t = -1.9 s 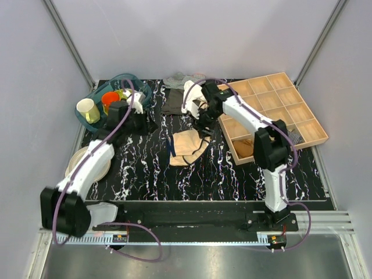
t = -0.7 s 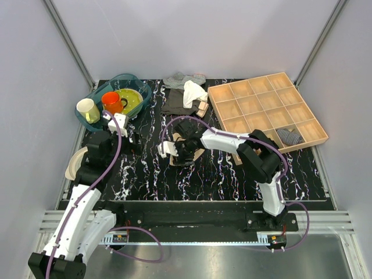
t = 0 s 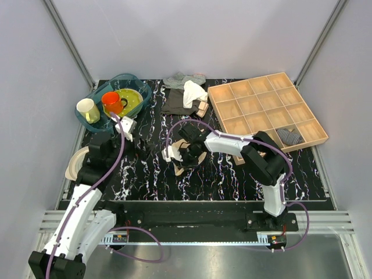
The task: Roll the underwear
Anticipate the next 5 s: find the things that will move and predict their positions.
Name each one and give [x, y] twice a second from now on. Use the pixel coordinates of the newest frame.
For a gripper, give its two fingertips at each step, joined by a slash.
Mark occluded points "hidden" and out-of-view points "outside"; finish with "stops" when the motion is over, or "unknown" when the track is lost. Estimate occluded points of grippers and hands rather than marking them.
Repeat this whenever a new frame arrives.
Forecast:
beige underwear with navy trim: [188, 154] [189, 157] [190, 158] [192, 156] [192, 156] [192, 156] [193, 157] [193, 158] [193, 159] [192, 159] [190, 161]
left gripper: [145, 161]/[153, 147] [158, 182]/[172, 172] [173, 180]/[181, 170] [192, 169]/[196, 162] [195, 170]/[199, 163] [194, 170]/[198, 164] [189, 173]/[194, 166] [183, 178]/[190, 170] [177, 182]/[185, 173] [176, 180]/[183, 172] [172, 183]/[180, 174]
right gripper: [184, 169]/[194, 166] [191, 175]/[202, 171] [198, 164]/[212, 159] [207, 148]/[216, 151] [207, 144]/[214, 148] [207, 142]/[214, 146] [208, 148]/[216, 151] [210, 160]/[221, 158] [211, 170]/[224, 165] [205, 178]/[215, 173] [201, 176]/[210, 172]

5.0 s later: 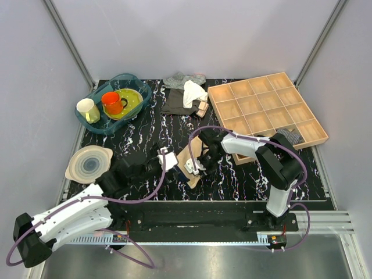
left gripper: [172, 183]/[180, 174] [174, 190]/[183, 182] [181, 187]/[187, 180] [189, 179]/[194, 174] [193, 174]/[197, 168] [188, 175]/[193, 171] [183, 175]/[189, 171] [180, 173]/[186, 169] [177, 171]/[183, 169] [177, 169]/[183, 167] [174, 162]/[181, 160]
right gripper: [201, 176]/[210, 172] [197, 171]/[205, 168] [196, 171]/[204, 165] [196, 158]/[204, 156] [194, 152]/[202, 152] [196, 156]/[204, 154] [197, 159]/[206, 157] [198, 162]/[206, 160] [197, 164]/[206, 161] [193, 165]/[202, 161] [192, 165]/[201, 161]

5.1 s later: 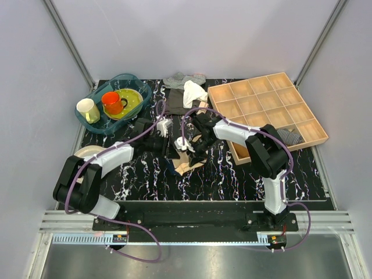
beige underwear with navy trim: [188, 158] [188, 156] [189, 154] [189, 153] [189, 151] [188, 150] [188, 149] [187, 147] stops
left gripper: [173, 160]/[180, 157] [170, 161]/[176, 158] [168, 162]/[173, 158] [170, 162]/[175, 157] [172, 163]/[178, 156] [171, 162]/[177, 155] [169, 159]/[174, 153] [166, 155]/[170, 149] [164, 148]/[169, 142] [163, 141]/[167, 134] [166, 135]/[169, 130]
right gripper: [191, 164]/[201, 160] [188, 159]/[197, 156] [186, 155]/[194, 152] [185, 153]/[193, 150] [184, 151]/[193, 149] [184, 151]/[193, 148] [184, 150]/[193, 147] [184, 148]/[193, 145] stops

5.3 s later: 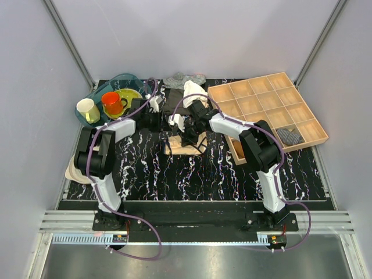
beige underwear with navy trim: [186, 145] [186, 144] [186, 142] [187, 141] [187, 141] [187, 141] [187, 144] [190, 149] [193, 152] stops
left gripper: [168, 131]/[171, 126] [165, 137]/[170, 132] [162, 142]/[169, 139] [163, 142]/[169, 138] [167, 139]/[173, 135] [168, 144]/[174, 141] [168, 151]/[174, 147] [173, 160]/[179, 155] [180, 166]/[185, 161] [184, 169]/[189, 164] [183, 169]/[188, 163]
right gripper: [183, 146]/[192, 144] [182, 143]/[190, 141] [180, 141]/[189, 139] [180, 139]/[188, 138] [180, 139]/[188, 138] [182, 136]/[191, 135] [186, 135]/[195, 135] [191, 148]/[200, 146] [199, 152]/[206, 150] [203, 157]/[209, 156] [200, 166]/[209, 164]

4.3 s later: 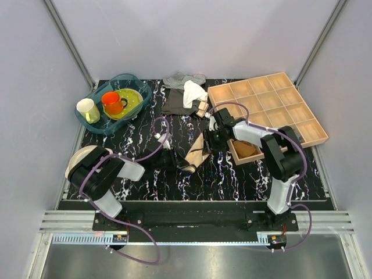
left gripper: [184, 169]/[189, 164] [183, 169]/[189, 163] [183, 168]/[188, 163] [183, 168]/[187, 162] [179, 170]/[184, 163] [173, 175]/[181, 164] [171, 184]/[183, 170] [189, 187]/[198, 181] [198, 179]/[202, 172] [202, 171]/[203, 164] [202, 171]/[205, 166]
right gripper: [203, 154]/[209, 153] [201, 162]/[209, 161] [199, 171]/[208, 169] [196, 178]/[208, 176] [196, 173]/[206, 171] [196, 169]/[205, 166] [199, 168]/[208, 164] [202, 168]/[211, 162] [201, 162]/[210, 159] [200, 157]/[209, 156] [210, 157]/[221, 154]

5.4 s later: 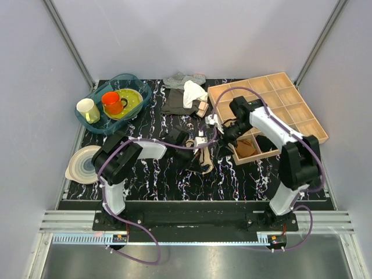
beige underwear with navy trim: [199, 156] [199, 156] [199, 155] [199, 154] [199, 154] [202, 156] [205, 158] [207, 157] [209, 157] [209, 158] [208, 160]
left gripper: [202, 172]/[207, 167] [200, 172]/[205, 166] [195, 168]/[200, 161] [190, 162]/[194, 155] [184, 160]/[189, 151] [192, 169]/[196, 161] [200, 176]/[203, 169] [209, 172]/[211, 165] [212, 170]/[214, 163] [209, 170]/[213, 164] [203, 174]/[209, 170]
right gripper: [219, 157]/[231, 152] [220, 164]/[234, 161] [214, 167]/[227, 165] [207, 170]/[218, 167] [202, 173]/[211, 168] [206, 169]/[215, 164] [210, 165]/[218, 159] [210, 159]/[219, 156] [212, 153]/[221, 152] [220, 148]/[230, 147] [231, 149]/[242, 145]

